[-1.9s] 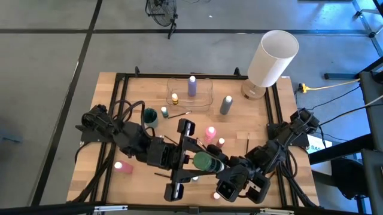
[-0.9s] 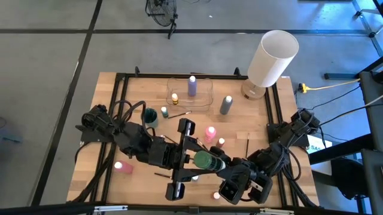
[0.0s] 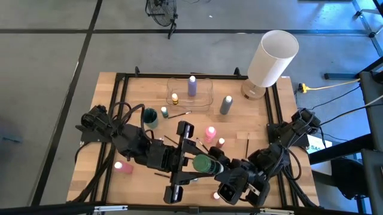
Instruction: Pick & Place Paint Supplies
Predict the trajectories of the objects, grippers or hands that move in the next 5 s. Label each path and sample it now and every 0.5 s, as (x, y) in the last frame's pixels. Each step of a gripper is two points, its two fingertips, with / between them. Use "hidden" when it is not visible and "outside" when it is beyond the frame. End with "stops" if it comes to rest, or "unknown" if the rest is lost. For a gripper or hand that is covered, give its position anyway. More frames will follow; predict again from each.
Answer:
dark green paint bottle: (207, 165) (207, 164) (205, 167) (206, 167) (206, 167) (205, 168) (205, 167) (204, 167) (204, 167) (202, 162) (203, 156)
robot's left gripper: (214, 161)/(212, 174) (214, 159)/(212, 173) (212, 163)/(210, 177) (212, 163)/(211, 177) (213, 161)/(211, 175) (213, 162)/(211, 175) (213, 162)/(212, 175) (215, 163)/(213, 176) (215, 162)/(214, 175) (219, 162)/(218, 180) (215, 156)/(216, 178)
robot's right gripper: (204, 167)/(212, 174) (204, 167)/(214, 174) (204, 164)/(218, 173) (205, 166)/(216, 174) (205, 173)/(217, 181) (207, 170)/(219, 178) (208, 168)/(218, 175) (208, 169)/(216, 174) (207, 167)/(215, 172) (207, 165)/(214, 170) (207, 161)/(215, 165)

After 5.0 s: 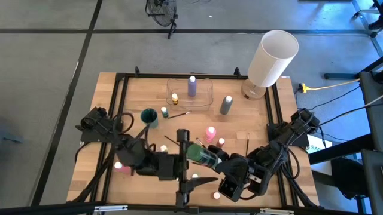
dark green paint bottle: (203, 156) (209, 131) (208, 78) (215, 53) (207, 48) (179, 63) hidden hidden hidden hidden hidden
robot's left gripper: (215, 156)/(216, 178) (183, 132)/(192, 148) (176, 141)/(185, 156) (164, 148)/(173, 163) (163, 151)/(172, 165) stops
robot's right gripper: (207, 161)/(215, 165) (213, 143)/(222, 141) (207, 89)/(214, 85) (213, 63)/(220, 59) (208, 56)/(214, 52) (184, 65)/(189, 60) (207, 66)/(211, 62) (201, 78)/(204, 75) (202, 88)/(204, 85) (200, 94)/(202, 91) (197, 97)/(199, 94)

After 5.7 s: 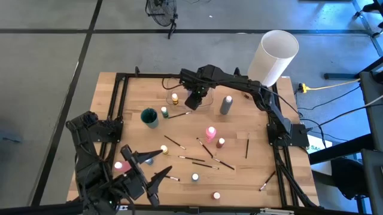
black paintbrush: (180, 115) (180, 115) (180, 115) (180, 118) (180, 123) (181, 128) (181, 134) (180, 139) stops
robot's right gripper: (196, 98)/(198, 95) (194, 101)/(196, 98) (192, 103)/(194, 99) (186, 104)/(188, 101) (189, 104)/(191, 101) (188, 104)/(191, 101) (188, 105)/(191, 101) (187, 105)/(190, 100) (187, 105)/(192, 97) (190, 105)/(194, 96) (201, 127)/(205, 116)

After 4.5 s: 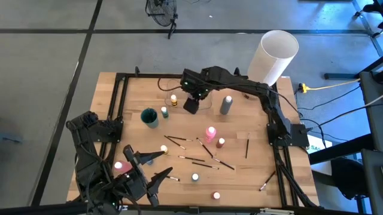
robot's left gripper: (165, 151)/(172, 166) (161, 156)/(168, 170) (172, 141)/(173, 154) (178, 136)/(175, 148) (186, 132)/(183, 142) (188, 128)/(186, 137) (190, 124)/(191, 134) (192, 126)/(192, 135) (193, 128)/(194, 137) (193, 133)/(193, 143) (193, 133)/(193, 142)
robot's right gripper: (190, 105)/(194, 96) (201, 127)/(205, 116) (220, 172)/(226, 160) (228, 179)/(234, 167) (228, 184)/(233, 171) (226, 183)/(232, 170) (222, 182)/(228, 168) (214, 179)/(219, 167) (214, 182)/(218, 168) (213, 179)/(217, 166) (212, 178)/(217, 165)

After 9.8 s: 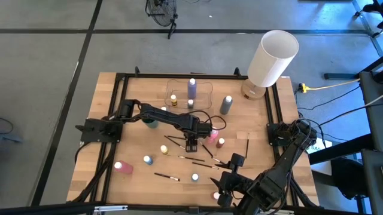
black paintbrush: (180, 139) (180, 139) (180, 139) (180, 139) (180, 139) (180, 139) (180, 139) (180, 139) (180, 138) (180, 136) (176, 132)
robot's left gripper: (193, 136)/(193, 143) (192, 135)/(192, 143) (191, 136)/(191, 143) (192, 136)/(192, 143) (192, 137)/(192, 142) (192, 137)/(192, 141) (192, 138)/(192, 140) (193, 139)/(193, 139) (192, 139)/(192, 139) (193, 136)/(193, 137) (190, 132)/(190, 132)

